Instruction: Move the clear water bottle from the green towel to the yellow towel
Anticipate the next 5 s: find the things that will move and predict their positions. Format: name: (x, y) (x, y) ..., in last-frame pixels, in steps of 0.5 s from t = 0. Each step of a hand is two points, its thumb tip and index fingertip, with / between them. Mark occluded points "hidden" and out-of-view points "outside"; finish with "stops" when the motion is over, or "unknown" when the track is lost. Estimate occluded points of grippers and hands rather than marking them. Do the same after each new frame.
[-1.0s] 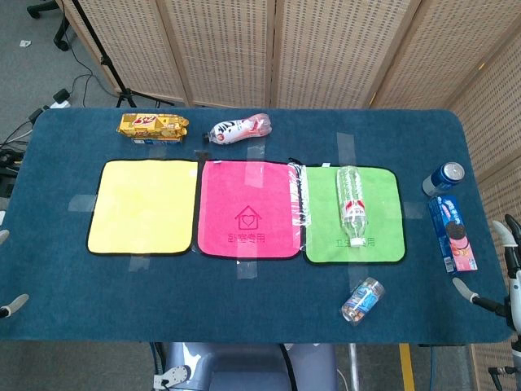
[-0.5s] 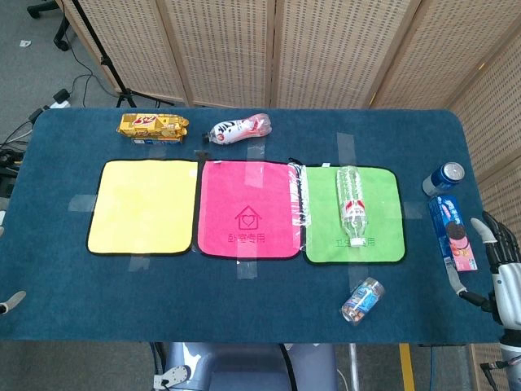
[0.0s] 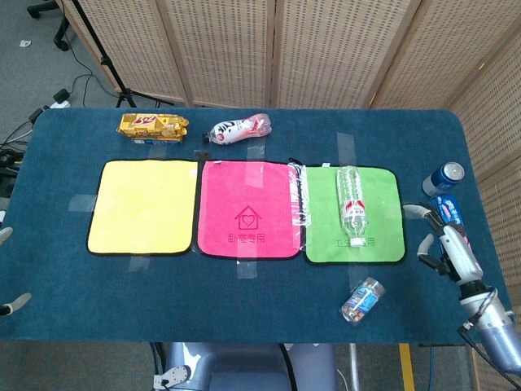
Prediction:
clear water bottle: (352, 205) (352, 205) (352, 205) (352, 205) (345, 207) (324, 210) (291, 213) (269, 214) (246, 218) stops
left hand: (30, 295)/(11, 229) (34, 293)/(18, 228) (37, 291)/(24, 226) (39, 291)/(27, 225) (40, 290)/(28, 225) (40, 290)/(28, 225) (41, 289)/(28, 224) (40, 288)/(28, 223) (40, 287)/(28, 222) (49, 281)/(41, 216) (81, 267)/(86, 204)
right hand: (431, 236)/(404, 207) (415, 206)/(393, 185) (403, 192)/(387, 174) (393, 192)/(381, 176) (371, 196)/(360, 181) (345, 200)/(332, 186) (315, 201)/(302, 188) (294, 202)/(281, 190) (281, 195)/(265, 180) (315, 196)/(306, 163) (382, 232)/(393, 176)

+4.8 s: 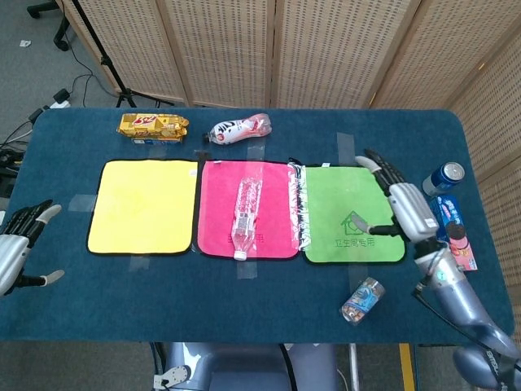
clear water bottle: (246, 218) (246, 218) (246, 218) (246, 218) (246, 218) (243, 217) (222, 213) (185, 206) (158, 202) (147, 200) (148, 200)
left hand: (64, 272)/(60, 207) (119, 256)/(139, 199) (210, 229)/(242, 199) (254, 238)/(285, 219) (256, 235)/(279, 225) (250, 232)/(269, 225) (225, 226)/(242, 218) (191, 218)/(208, 209) (162, 213)/(179, 203) (126, 198)/(141, 186) (103, 184)/(116, 169)
right hand: (353, 218)/(356, 159) (438, 259)/(462, 207) (455, 264)/(486, 208) (464, 261)/(500, 205) (469, 260)/(509, 205) (472, 259)/(513, 204) (472, 260)/(513, 205) (471, 261)/(511, 205) (469, 261)/(508, 206) (466, 265)/(504, 208) (465, 268)/(501, 210)

